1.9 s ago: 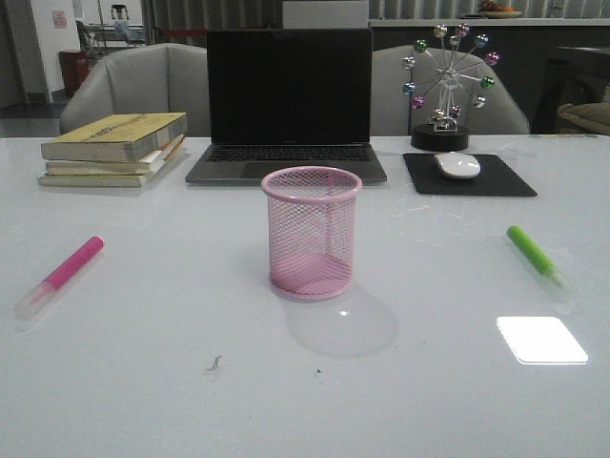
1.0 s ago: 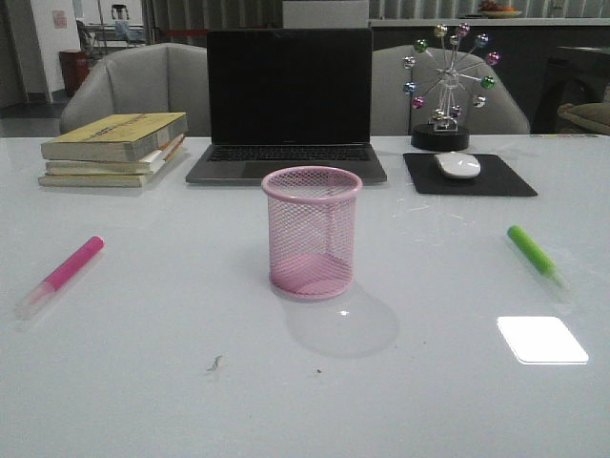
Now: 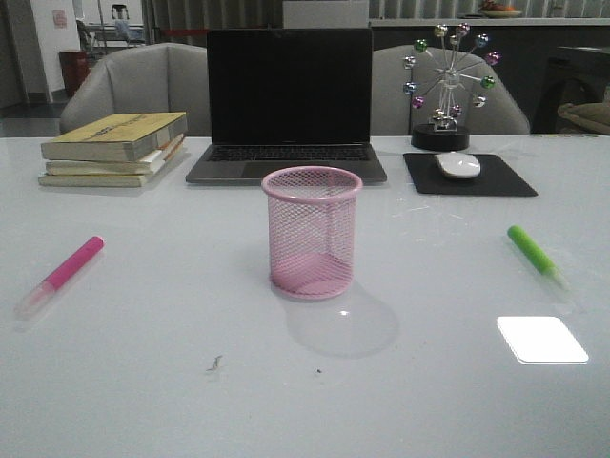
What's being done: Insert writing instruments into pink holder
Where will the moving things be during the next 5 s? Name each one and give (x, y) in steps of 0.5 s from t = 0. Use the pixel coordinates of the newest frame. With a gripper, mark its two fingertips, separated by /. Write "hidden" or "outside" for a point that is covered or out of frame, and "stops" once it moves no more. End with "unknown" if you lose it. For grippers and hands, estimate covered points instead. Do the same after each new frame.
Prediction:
green highlighter pen: (539, 259) (539, 259) (539, 259) (539, 259) (539, 259) (539, 258) (539, 223) (513, 76) (364, 10) (294, 135) (302, 176)
robot's right gripper: outside outside outside (605, 107)/outside (544, 174)/(590, 172) (527, 246)/(570, 244) (530, 267)/(558, 266) (491, 80)/(518, 79) outside (278, 141)/(303, 138) (271, 153)/(313, 147)

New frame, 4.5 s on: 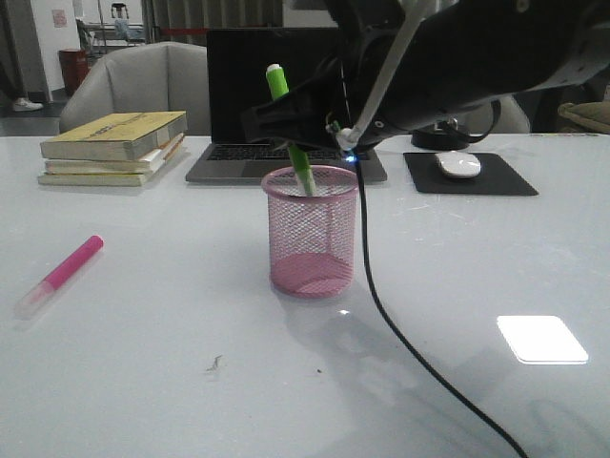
green highlighter pen: (294, 134) (302, 175) (311, 217) stops
pink highlighter pen: (60, 276) (60, 276) (60, 276) (60, 276) (60, 276) (60, 276) (60, 276) (60, 276) (57, 277) (73, 241) (140, 55)
robot's left gripper: outside outside outside outside outside (37, 72)/(85, 71) (61, 223)/(105, 220) (65, 262)/(107, 259) (71, 270)/(102, 269) (93, 232)/(111, 231) outside
robot's right gripper: (278, 140)/(303, 137) (272, 154)/(313, 148) (393, 36)/(442, 38) outside outside outside outside outside outside outside outside

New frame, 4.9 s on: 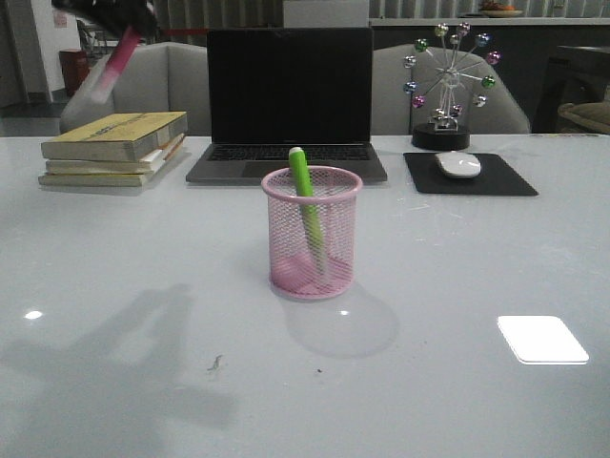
pink highlighter pen: (119, 57) (225, 45) (274, 78) (286, 141) (299, 203) (301, 213) stops
robot's left gripper: (133, 39)/(150, 38) outside (309, 46)/(330, 45) (310, 100)/(330, 99) (298, 69)/(333, 68) outside outside outside stops

